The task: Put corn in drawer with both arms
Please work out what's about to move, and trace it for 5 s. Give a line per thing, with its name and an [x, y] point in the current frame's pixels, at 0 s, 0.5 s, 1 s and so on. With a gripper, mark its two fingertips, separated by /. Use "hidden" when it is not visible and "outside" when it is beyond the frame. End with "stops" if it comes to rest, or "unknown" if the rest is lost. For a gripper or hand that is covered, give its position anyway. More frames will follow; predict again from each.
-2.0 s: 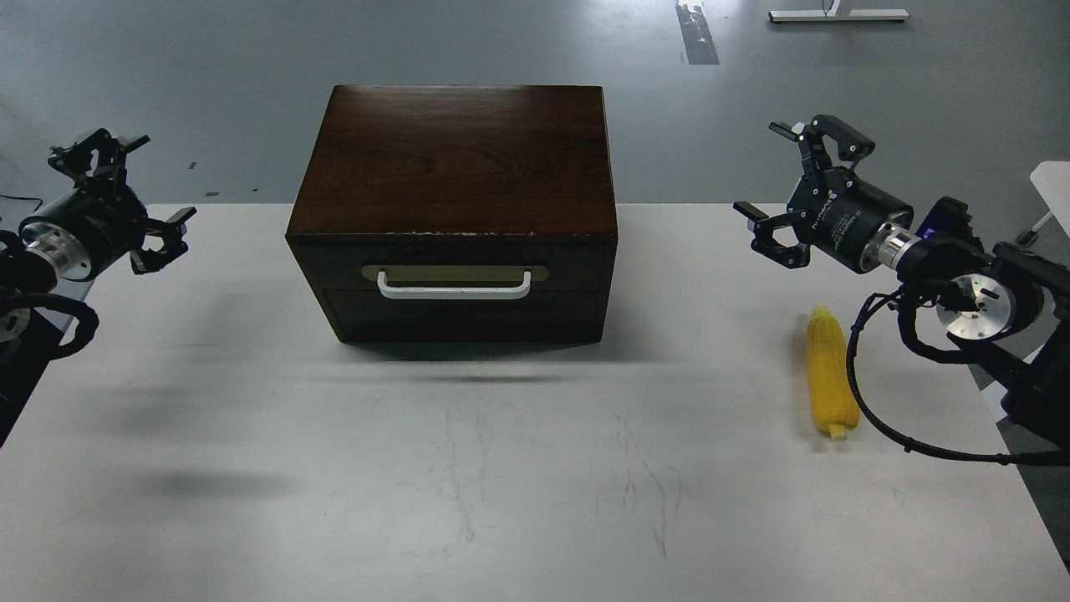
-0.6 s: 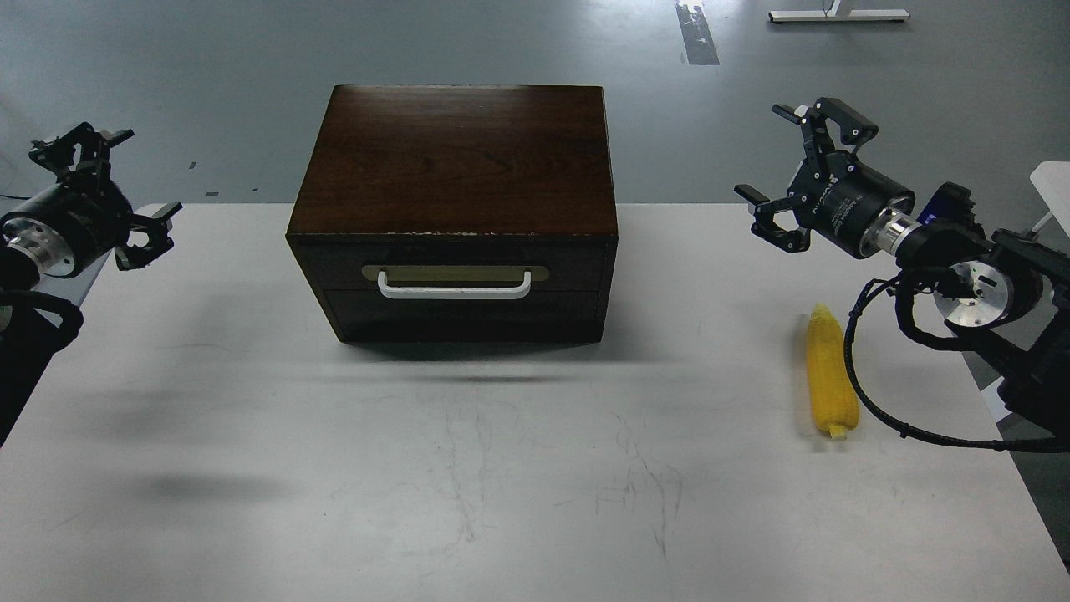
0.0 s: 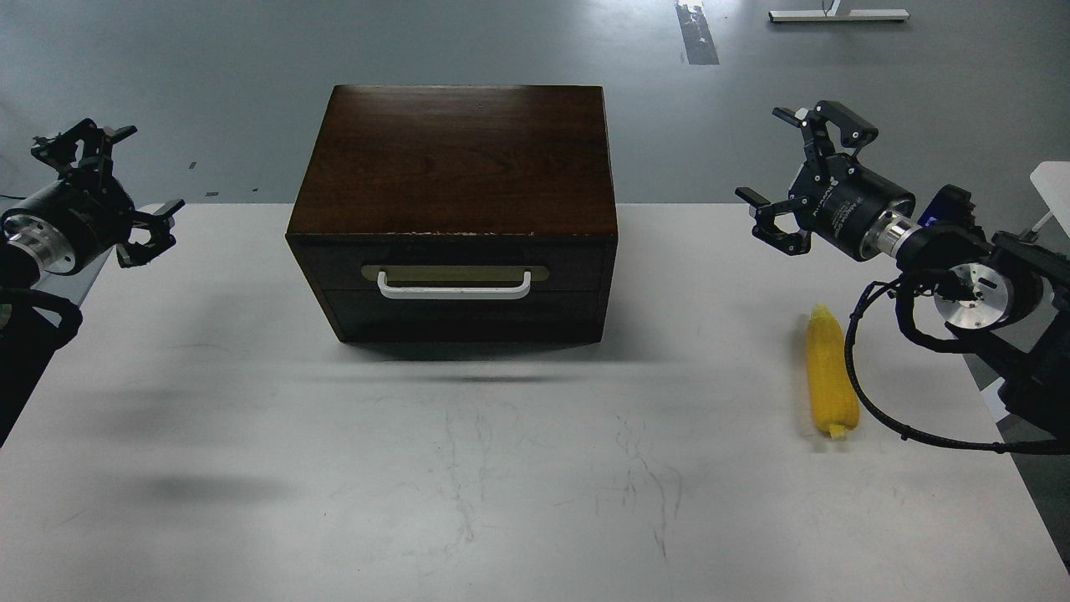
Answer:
robot's left gripper: [117, 126]/[167, 193] [61, 16]/[112, 91] outside outside/[313, 28] [410, 195]/[383, 193] [460, 254]/[425, 197] [460, 311]/[421, 255] [446, 266]/[400, 233] [459, 307]/[414, 255] [476, 306]/[434, 247] [483, 320]/[443, 260]
robot's right gripper: [780, 114]/[744, 186] [781, 116]/[744, 188] [786, 117]/[750, 190] [788, 131]/[752, 202] [793, 140]/[757, 210] [793, 147]/[758, 216] [798, 161]/[763, 229] [799, 169]/[765, 236] stops

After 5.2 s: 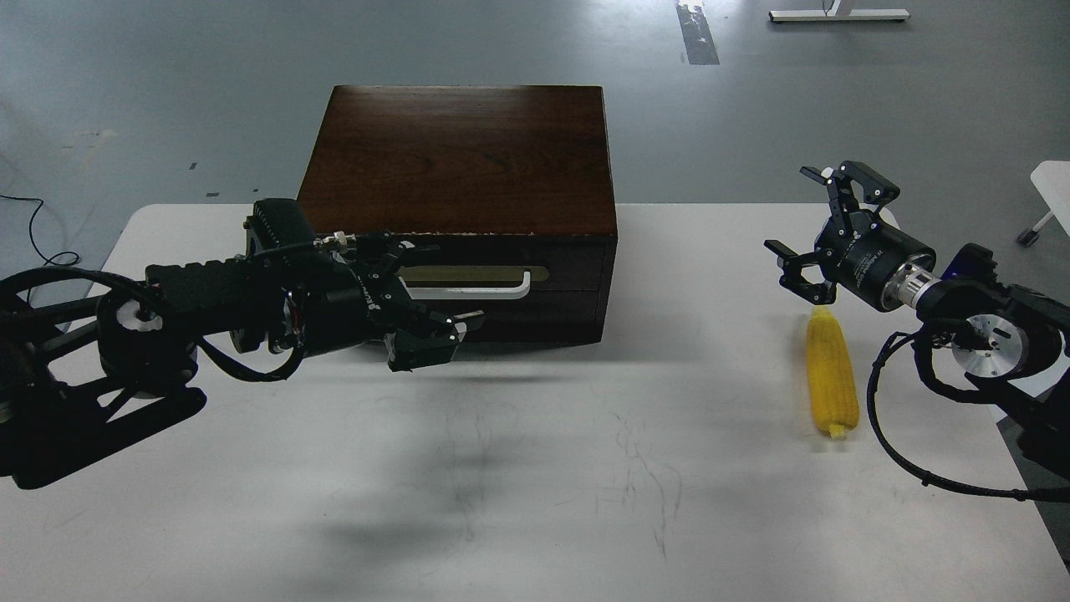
robot's left gripper: [485, 323]/[447, 261] [485, 352]/[456, 281] [486, 347]/[459, 276] [486, 339]/[461, 268] [486, 346]/[462, 276] [490, 353]/[470, 282] [486, 350]/[465, 280] [487, 367]/[472, 295] stops
robot's right gripper: [808, 172]/[773, 239] [812, 173]/[777, 239] [813, 174]/[778, 240] [813, 174]/[778, 240] [818, 176]/[782, 242] [819, 178]/[783, 243] [821, 180]/[785, 245] stops

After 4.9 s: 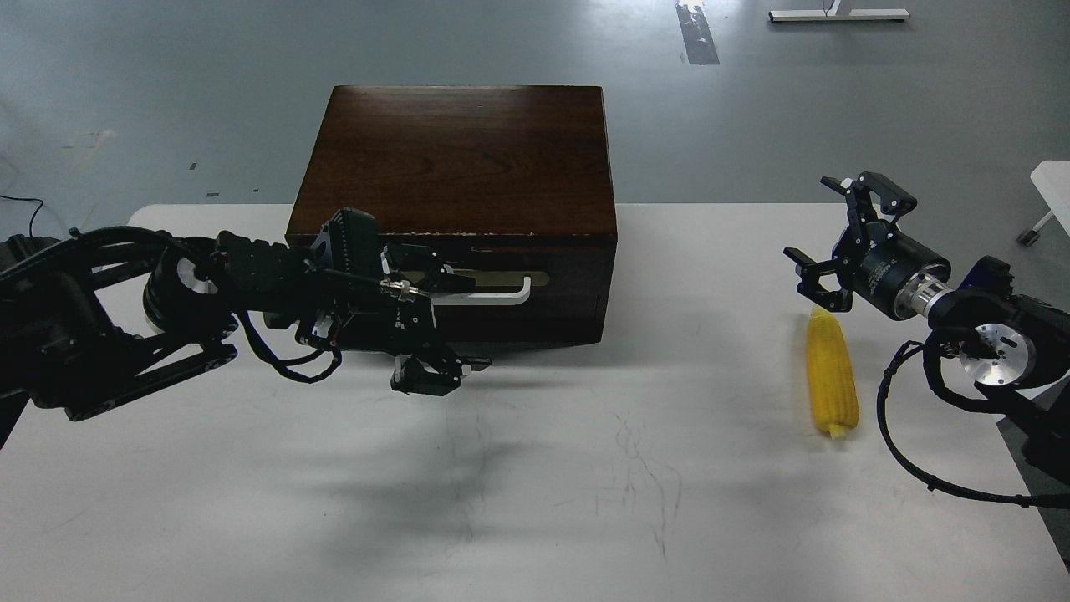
wooden drawer with white handle: [453, 278] [453, 278] [453, 278] [453, 279] [451, 284] [451, 287] [451, 288] [451, 292] [449, 301] [448, 309] [448, 314]
robot's left gripper: [488, 367]/[474, 295] [488, 363]/[474, 289] [489, 371]/[475, 298] [488, 374]/[475, 300] [491, 384]/[479, 309] [483, 393]/[472, 318] [482, 392]/[470, 317] [483, 399]/[472, 323] [470, 420]/[460, 343] [465, 440]/[456, 361] [469, 449]/[461, 369]

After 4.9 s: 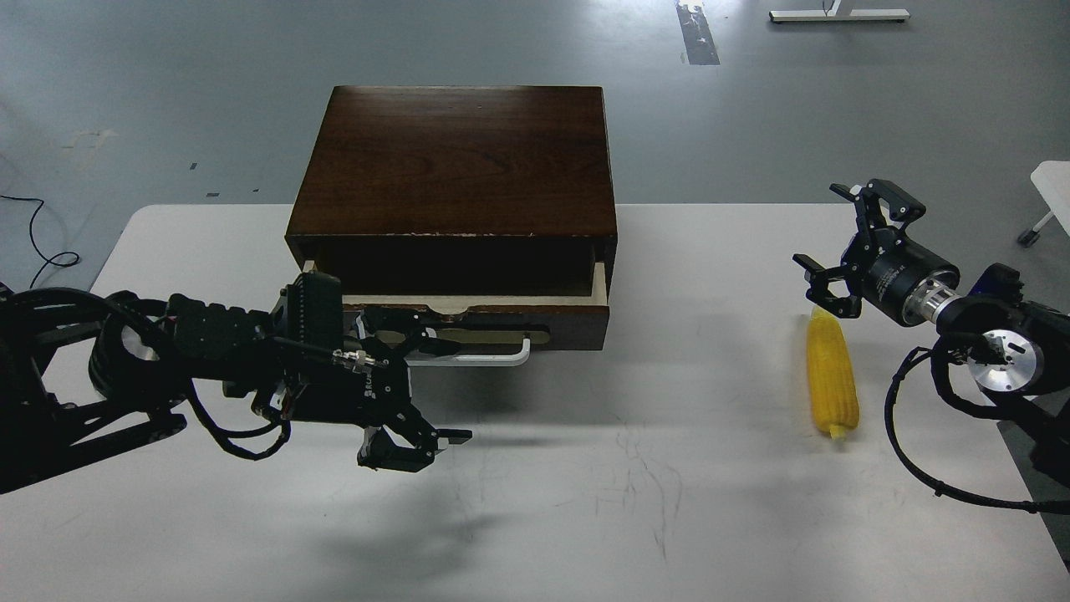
robot's left gripper: [469, 449]/[461, 368] [470, 460]/[464, 376] [462, 472]/[455, 389] [460, 480]/[454, 394] [465, 488]/[461, 400] [451, 492]/[445, 405] [456, 485]/[451, 396] [460, 431]/[455, 332] [443, 202]/[402, 124] outside/[167, 54] [178, 85]/[203, 159]
robot's right gripper: [838, 189]/[801, 253] [839, 190]/[802, 254] [839, 190]/[802, 254] [837, 191]/[801, 254] [837, 191]/[801, 255] [837, 191]/[801, 255] [839, 192]/[803, 256] [840, 194]/[805, 257] [841, 192]/[805, 256] [848, 189]/[814, 253] [877, 207]/[909, 248]

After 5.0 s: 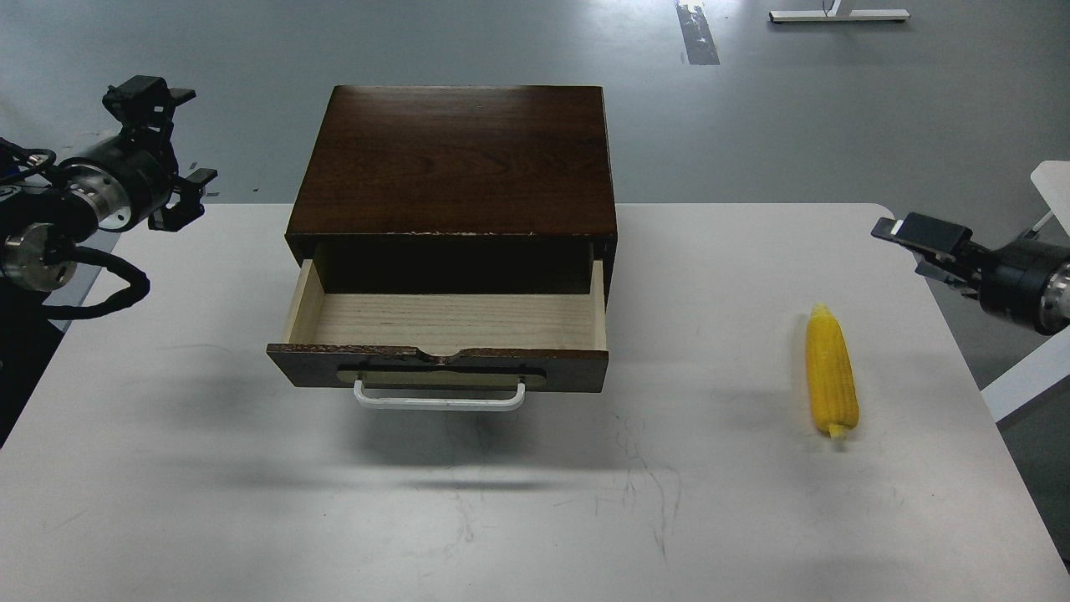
yellow corn cob: [831, 373] [831, 373] [831, 373] [836, 369] [833, 336] [822, 259] [788, 178] [676, 202] [564, 226] [489, 255] [473, 270]
robot's left gripper: [178, 87]/[202, 160] [183, 95]/[206, 167] [176, 89]/[201, 162] [162, 87]/[188, 159] [163, 94]/[188, 166] [169, 94]/[191, 166] [161, 87]/[184, 159] [156, 85]/[179, 157] [147, 83]/[171, 156] [127, 74]/[154, 148] [107, 69]/[134, 144]
robot's right gripper: [881, 233]/[921, 268] [864, 314]/[921, 331] [822, 335]/[879, 345] [813, 358]/[840, 362] [822, 351]/[825, 351] [817, 293]/[817, 293] [778, 134]/[778, 134] [630, 107]/[630, 107] [532, 217]/[532, 217] [488, 260]/[488, 260] [471, 275]/[471, 275]

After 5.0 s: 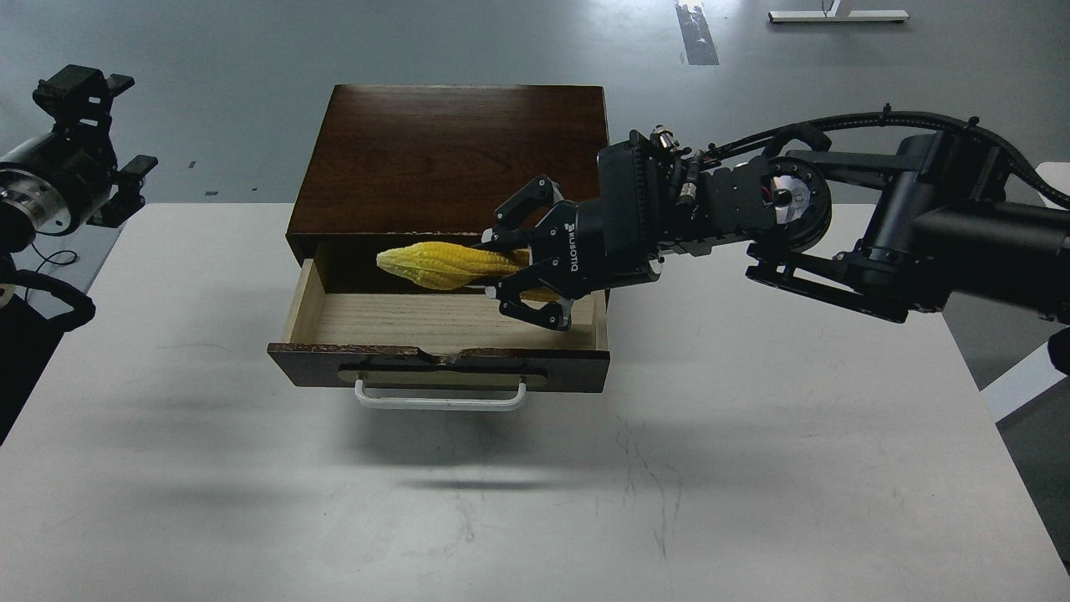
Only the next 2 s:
yellow corn cob: [473, 269] [475, 279] [469, 320] stops
robot's right gripper: [471, 275]/[471, 275] [481, 319]/[479, 251] [492, 315]/[493, 239] [463, 106]/[513, 51] [722, 48]/[730, 119]

